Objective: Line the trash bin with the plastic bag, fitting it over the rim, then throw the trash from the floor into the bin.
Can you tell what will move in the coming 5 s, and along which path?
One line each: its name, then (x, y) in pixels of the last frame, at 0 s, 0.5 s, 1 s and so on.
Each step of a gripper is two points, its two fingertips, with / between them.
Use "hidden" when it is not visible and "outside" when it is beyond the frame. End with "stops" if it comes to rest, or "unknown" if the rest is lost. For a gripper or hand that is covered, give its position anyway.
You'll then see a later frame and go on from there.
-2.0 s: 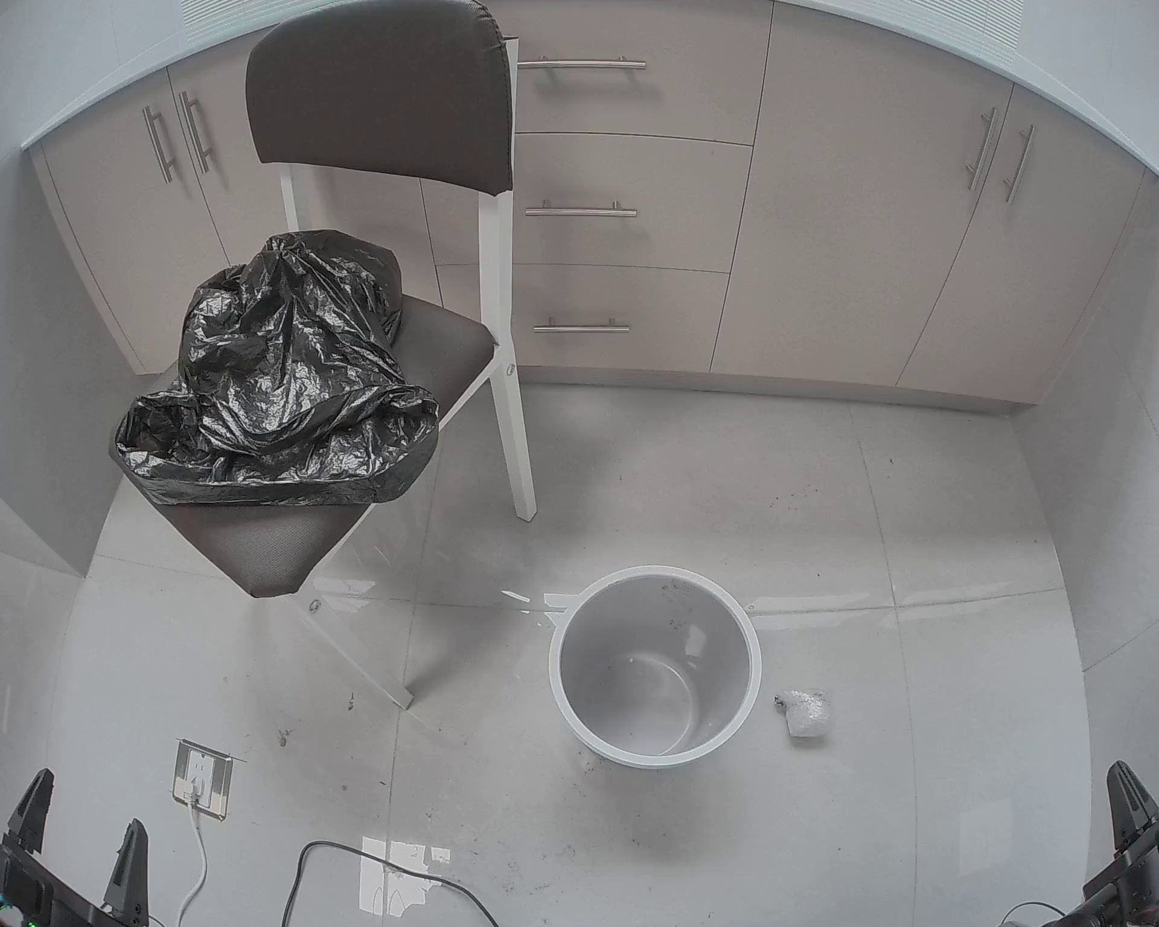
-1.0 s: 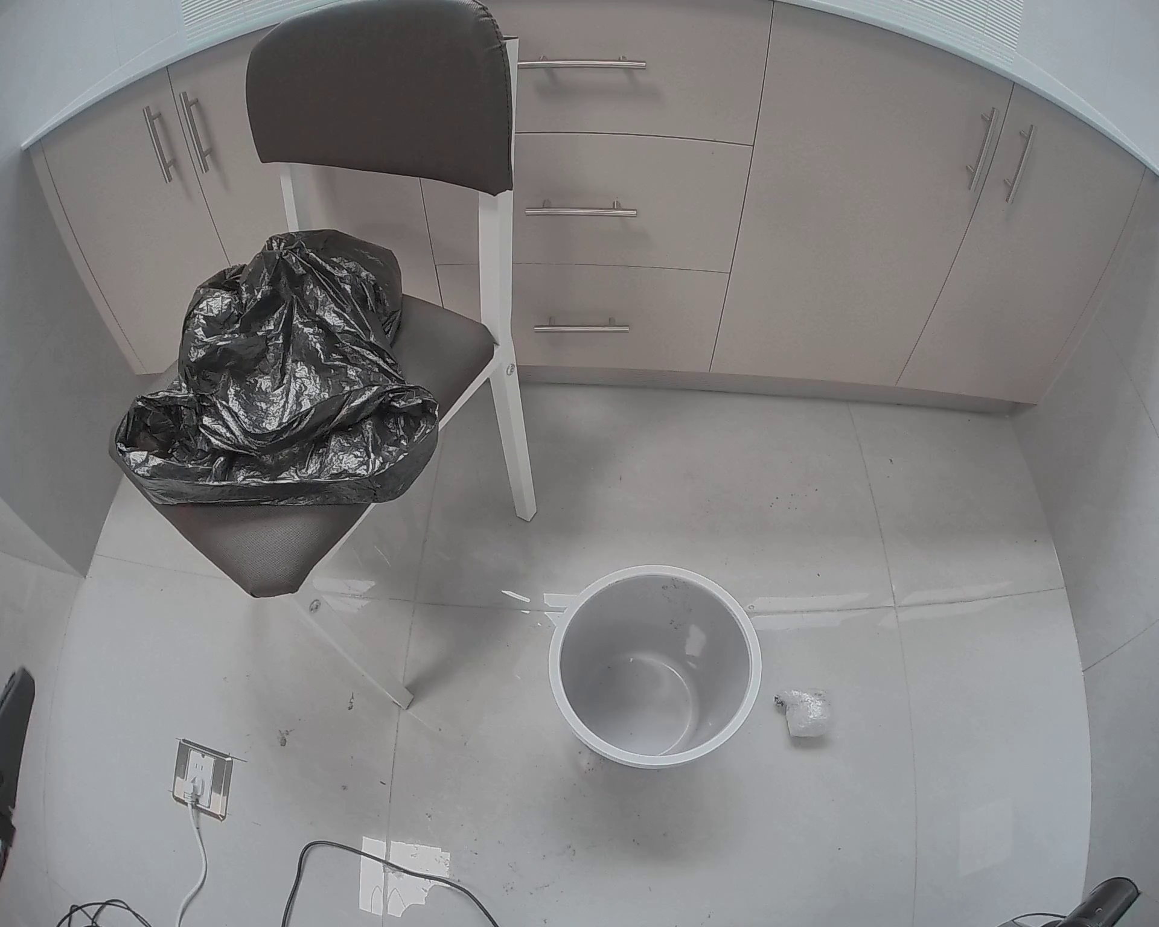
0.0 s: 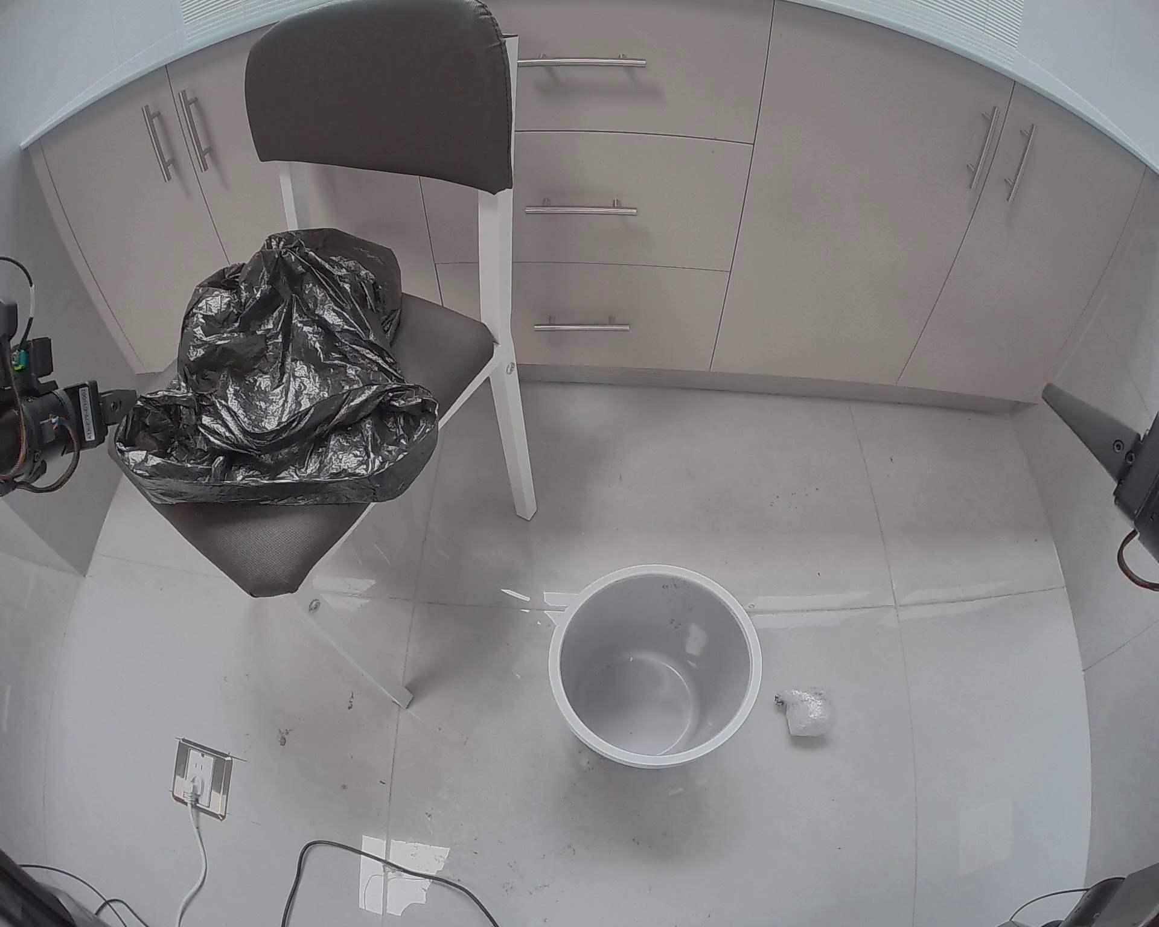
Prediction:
black plastic bag: (282, 382) (282, 382) (284, 382) (288, 383) (292, 385) (316, 400) (369, 435) (540, 525) (549, 543) (529, 520) (513, 501)
robot's left gripper: (59, 416)/(129, 399) (93, 455)/(151, 427) (105, 448)/(159, 416) (119, 461)/(173, 433) (164, 447)/(167, 446) (187, 435)/(189, 434) (349, 471)/(352, 470) (507, 389)/(509, 383) (510, 326)/(510, 317) (515, 330)/(516, 322) (516, 337)/(517, 329)
robot's right gripper: (1052, 389)/(1053, 391) (1020, 420)/(1021, 421) (1009, 430)/(1011, 431) (1008, 431)/(1010, 432) (1006, 434)/(1008, 436) (991, 453)/(992, 454) (918, 573)/(919, 572) (816, 681)/(818, 678) (685, 792)/(688, 789) (686, 834)/(704, 809) (619, 846)/(696, 765)

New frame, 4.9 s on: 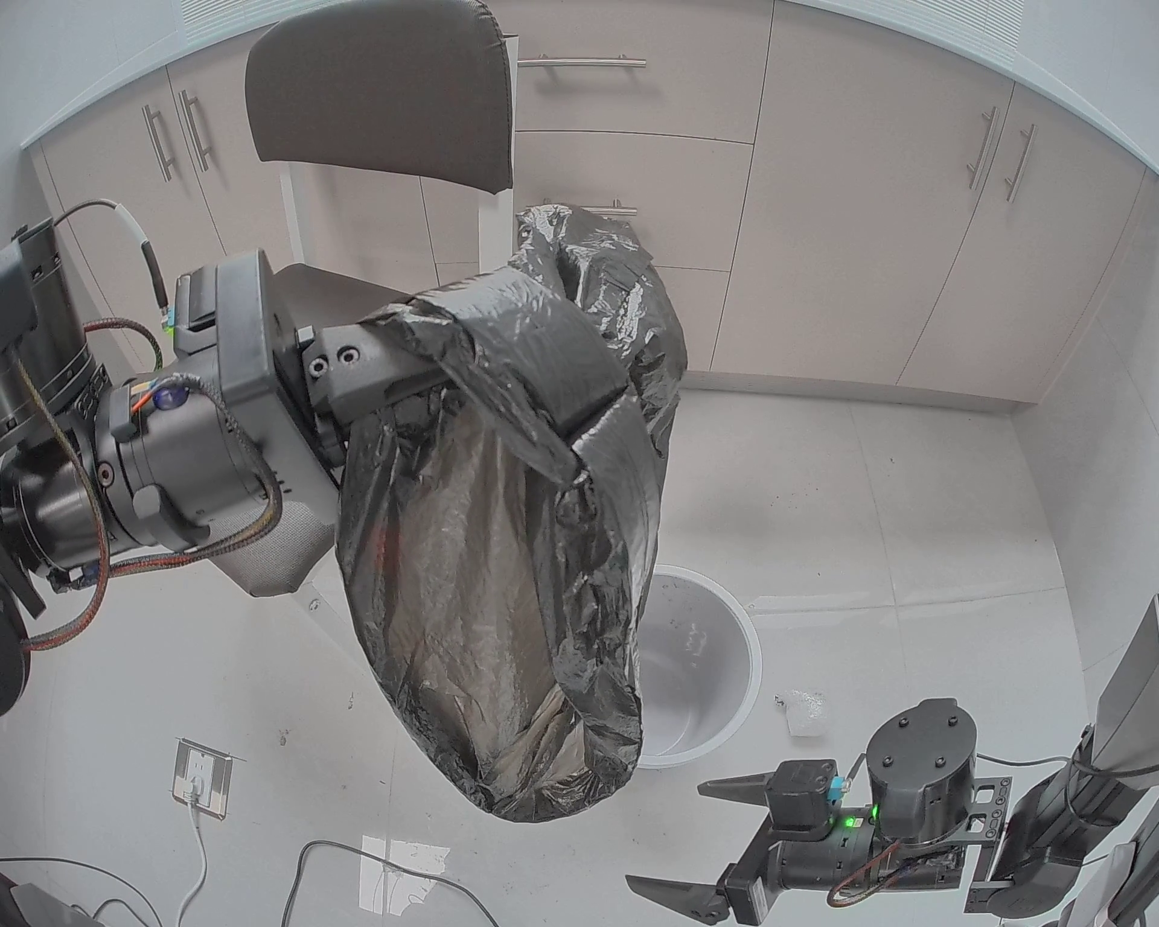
black plastic bag: (513, 502) (515, 497) (518, 490) (523, 477) (547, 487) (625, 550) (648, 584) (655, 607) (656, 611) (642, 602) (633, 599)
robot's left gripper: (516, 335)/(517, 328) (516, 341)/(516, 333) (515, 342)/(516, 335) (515, 341)/(515, 334) (520, 359)/(521, 352) (570, 486)/(572, 481) (608, 569)/(610, 567) (612, 602)/(615, 600) (609, 602)/(611, 600) (584, 570)/(585, 567) (578, 562)/(580, 559)
robot's right gripper: (635, 875)/(705, 788) (562, 788)/(662, 738) (540, 716)/(652, 678) (564, 700)/(648, 675) (640, 667)/(645, 665) (716, 680)/(720, 677) (766, 633)/(768, 632) (726, 660)/(728, 658) (705, 655)/(708, 654) (693, 650)/(696, 649) (691, 657)/(693, 656)

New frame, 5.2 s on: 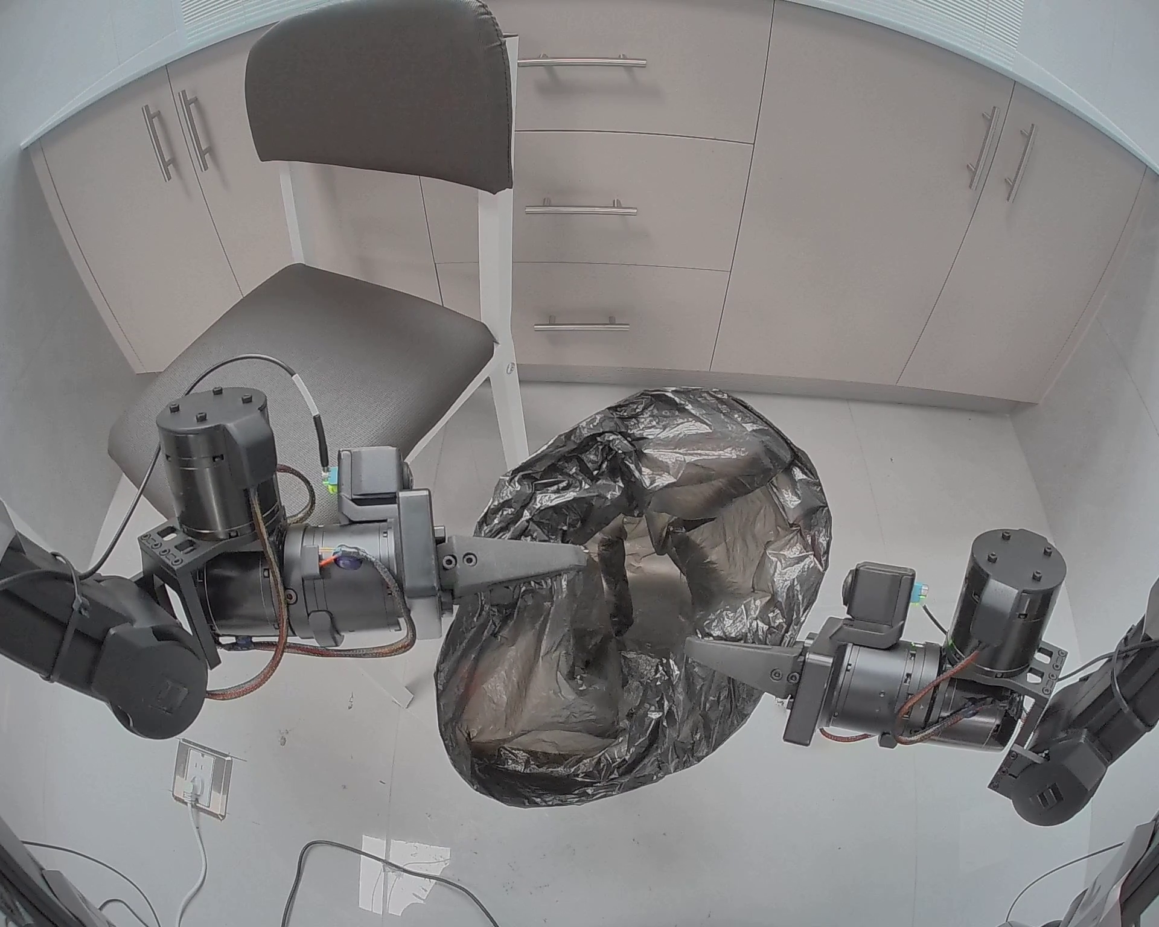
black plastic bag: (632, 596) (633, 619) (650, 657) (679, 677) (685, 689) (667, 691) (646, 671) (637, 655) (647, 654) (652, 666) (652, 683)
robot's left gripper: (575, 559)/(577, 556) (579, 567)/(582, 565) (607, 616)/(610, 614) (629, 653)/(631, 651) (633, 666)/(635, 664) (596, 657)/(599, 655) (551, 624)/(553, 622) (527, 611)/(530, 610) (551, 615)/(555, 614) (558, 626)/(562, 626) (562, 638)/(566, 637)
robot's right gripper: (693, 644)/(695, 643) (678, 675)/(681, 674) (702, 709)/(704, 707) (770, 720)/(772, 719) (768, 706)/(770, 705) (750, 727)/(753, 725) (733, 676)/(736, 675) (728, 665)/(732, 664) (736, 651)/(739, 650) (748, 680)/(752, 679) (743, 705)/(746, 704)

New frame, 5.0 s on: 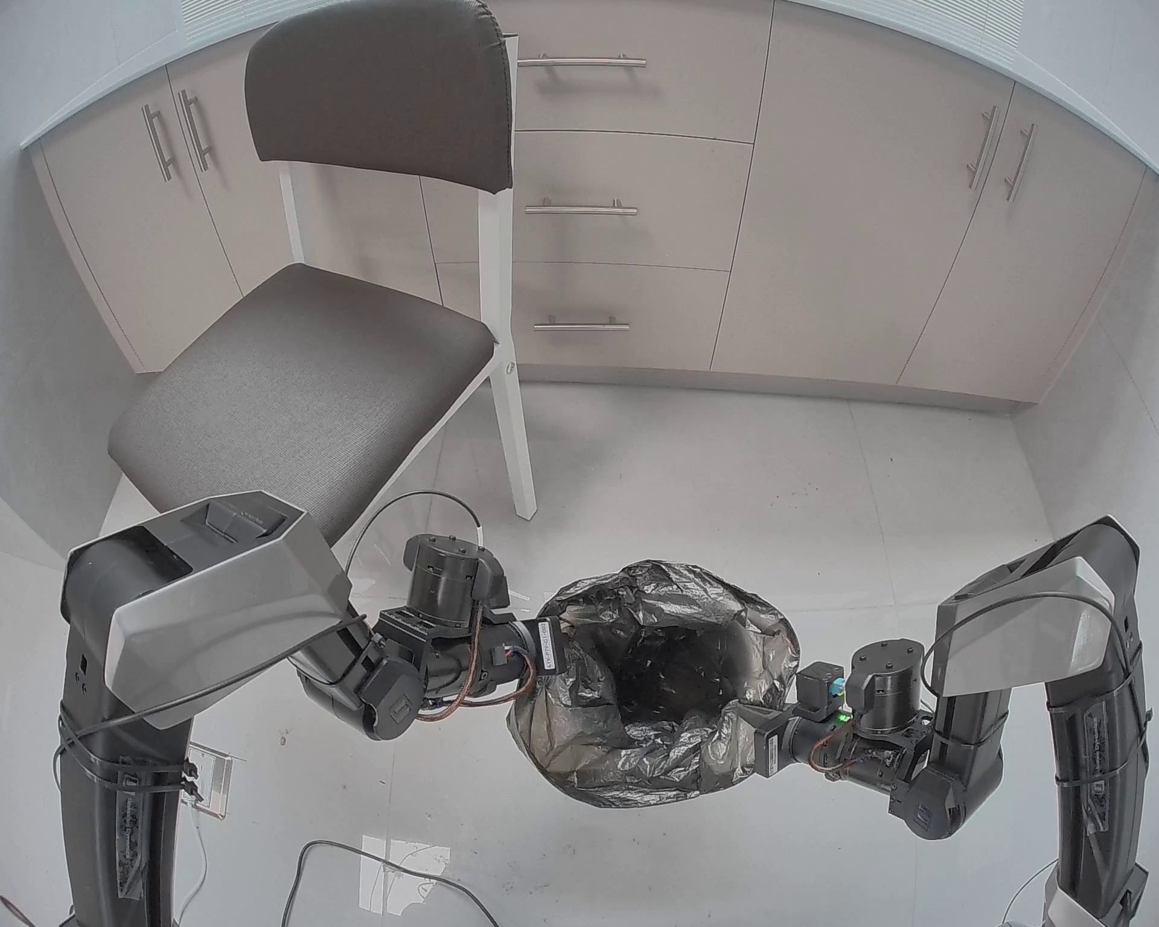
robot's right gripper: (743, 705)/(746, 704) (753, 691)/(756, 690) (767, 679)/(771, 678) (775, 666)/(779, 664) (776, 664)/(779, 663) (744, 674)/(814, 647) (756, 647)/(828, 619) (731, 581)/(811, 543) (680, 575)/(758, 537) (671, 582)/(747, 546) (676, 555)/(752, 526)

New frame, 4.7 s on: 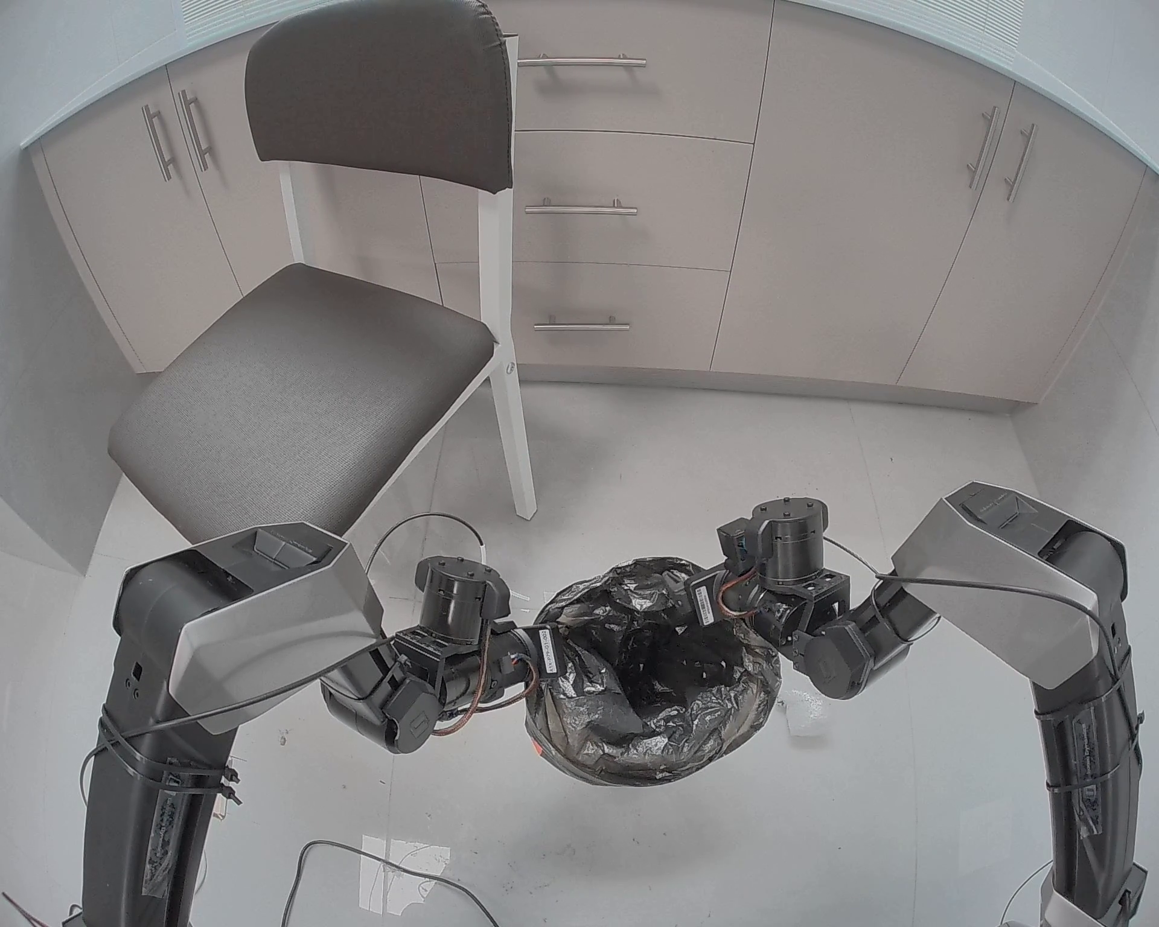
robot's left gripper: (556, 637)/(560, 637) (560, 621)/(564, 621) (557, 617)/(560, 617) (554, 620)/(558, 619) (521, 622)/(594, 612) (494, 608)/(569, 594) (482, 624)/(557, 610) (478, 637)/(554, 625) (475, 652)/(552, 638) (478, 654)/(555, 638) (481, 602)/(554, 578)
robot's right gripper: (673, 572)/(748, 539) (681, 548)/(756, 522) (684, 544)/(758, 519) (687, 542)/(761, 518) (687, 541)/(761, 517) (684, 541)/(758, 517) (683, 541)/(757, 517) (682, 543)/(756, 518) (681, 542)/(756, 518) (664, 544)/(741, 517) (657, 542)/(736, 513)

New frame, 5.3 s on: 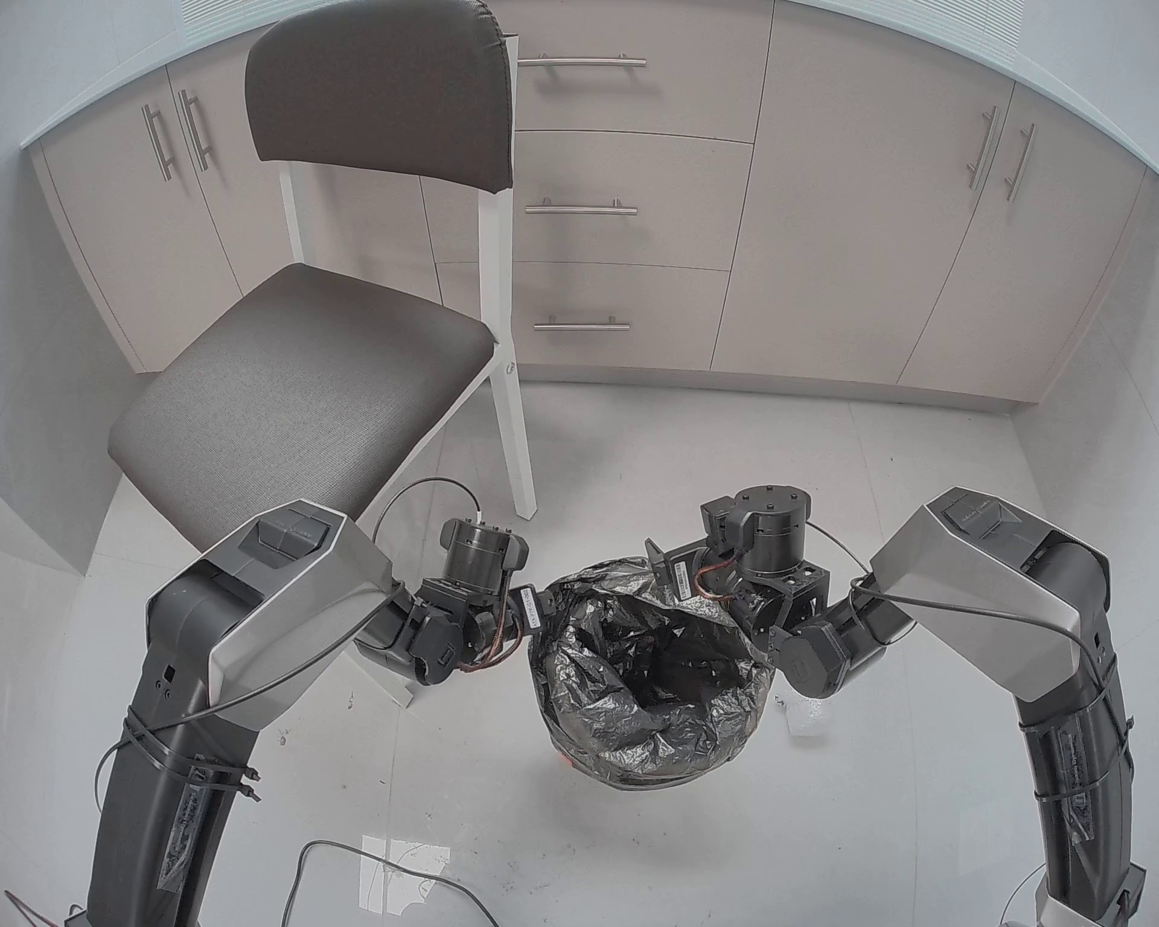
robot's left gripper: (473, 620)/(547, 600) (465, 650)/(542, 639) (466, 646)/(542, 628) (469, 641)/(544, 622) (469, 640)/(544, 622) (470, 641)/(545, 622) (470, 641)/(546, 623) (470, 641)/(546, 623) (470, 642)/(546, 625) (472, 644)/(547, 626) (494, 641)/(568, 625)
robot's right gripper: (656, 539)/(735, 511) (658, 551)/(736, 521) (655, 597)/(728, 555) (670, 607)/(740, 562) (681, 584)/(753, 545) (695, 572)/(766, 537) (705, 570)/(775, 537) (694, 587)/(766, 550) (711, 576)/(784, 544) (722, 574)/(794, 543) (736, 532)/(811, 503)

